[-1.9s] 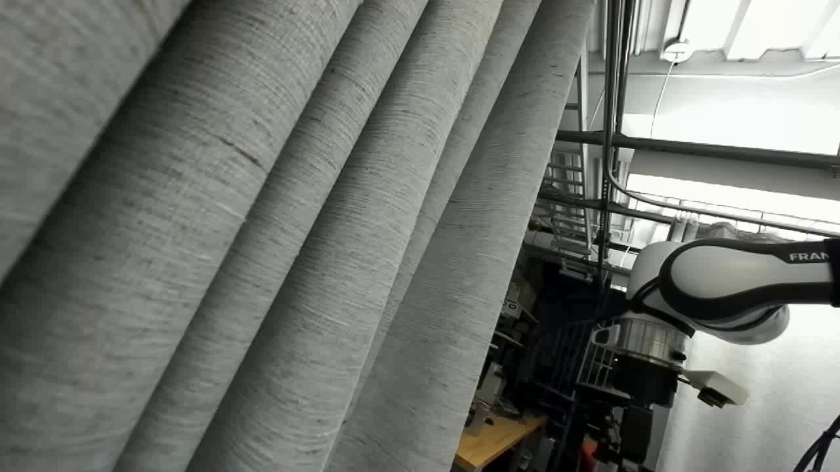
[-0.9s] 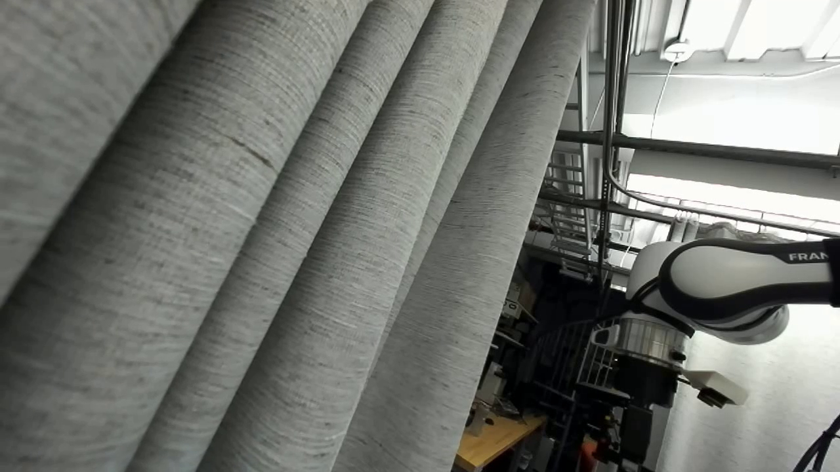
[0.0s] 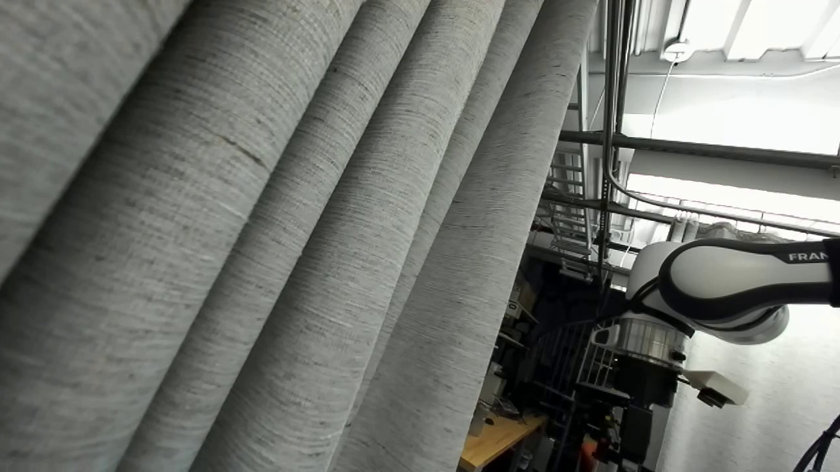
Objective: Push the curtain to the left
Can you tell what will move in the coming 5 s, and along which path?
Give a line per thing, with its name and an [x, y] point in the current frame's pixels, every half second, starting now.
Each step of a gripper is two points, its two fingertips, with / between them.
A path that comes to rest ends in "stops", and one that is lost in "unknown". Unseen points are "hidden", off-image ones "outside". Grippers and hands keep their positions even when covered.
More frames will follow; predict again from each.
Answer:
gripper: outside outside outside [608, 461]/outside [558, 407]/[555, 421] [530, 384]/[524, 400] [527, 384]/[521, 399] [497, 368]/[490, 378] [473, 318]/[462, 326] [455, 317]/[447, 323] [462, 334]/[459, 341]

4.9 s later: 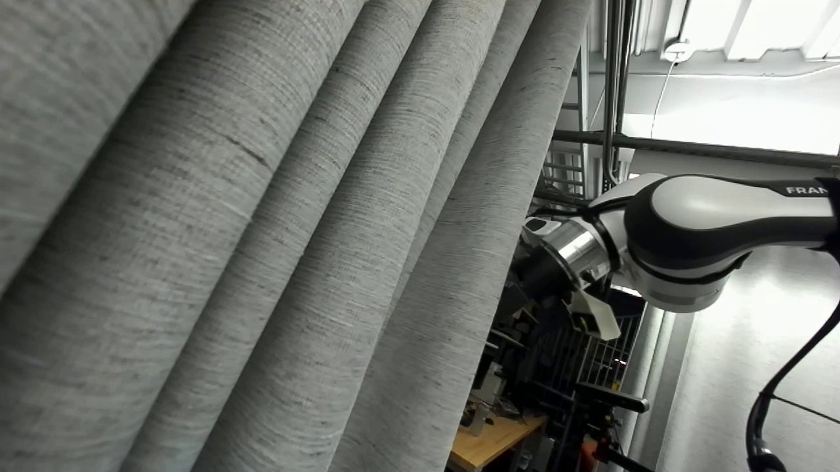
grey fabric curtain: [264, 226] [262, 226] [260, 226] [257, 225] [255, 224] [255, 224] [256, 224] [252, 224] [245, 223] [233, 223] [210, 221]
gripper: [461, 333]/[456, 340] [460, 327]/[458, 332] [447, 281]/[441, 285] [446, 238]/[436, 242] [454, 199]/[441, 202] [466, 169]/[451, 171] [475, 147]/[460, 147] [466, 139]/[457, 139] [452, 135]/[451, 135] [409, 90]/[408, 90] [375, 25]/[374, 25]

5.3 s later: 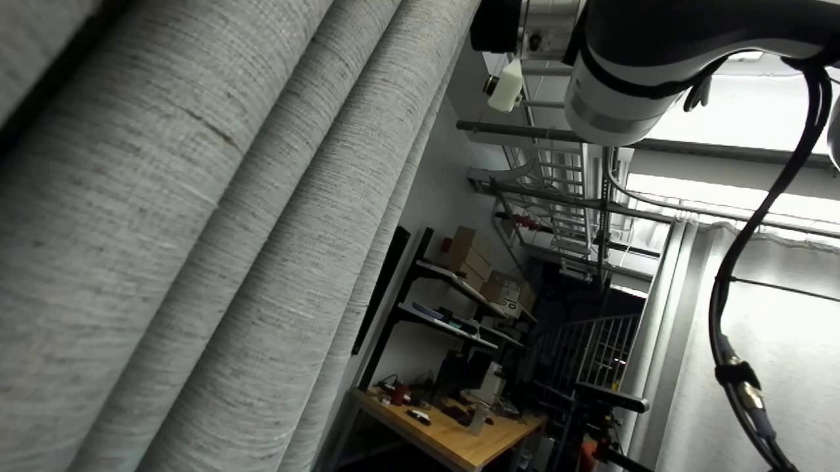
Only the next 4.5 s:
grey fabric curtain: [202, 220] [198, 220] [198, 220] [195, 220] [190, 220] [185, 219] [181, 219] stops
gripper: [369, 14]/[368, 14] outside outside outside outside outside outside outside stops

